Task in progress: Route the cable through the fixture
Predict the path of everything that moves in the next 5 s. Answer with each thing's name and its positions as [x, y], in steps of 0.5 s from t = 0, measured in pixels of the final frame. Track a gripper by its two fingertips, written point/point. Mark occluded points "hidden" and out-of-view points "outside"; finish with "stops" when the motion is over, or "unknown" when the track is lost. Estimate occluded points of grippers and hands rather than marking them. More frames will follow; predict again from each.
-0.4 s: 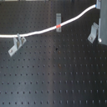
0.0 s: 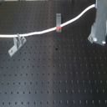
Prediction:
white cable with red tape: [54, 29] [56, 30] [57, 31] [57, 32] [58, 31] [58, 32] [58, 30] [57, 31] [57, 31] [57, 32] [57, 32]
robot gripper: [97, 8]/[99, 9] [97, 16]/[99, 16] [97, 23]/[99, 24] [97, 24]/[99, 25] [96, 24]/[98, 25] [92, 23]/[94, 24] [90, 23]/[92, 23] [90, 24]/[92, 24] [92, 24]/[94, 24] [92, 24]/[94, 24] [91, 25]/[93, 25]

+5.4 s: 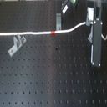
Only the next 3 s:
white cable with red tape: [57, 32] [56, 32] [56, 32] [55, 32] [54, 33] [54, 34] [53, 35]
robot gripper: [87, 26]/[89, 26] [88, 26]/[90, 26] [87, 27]/[90, 27] [87, 29]/[89, 29] [86, 30]/[88, 30] [84, 32]/[87, 32] [83, 34]/[85, 34]

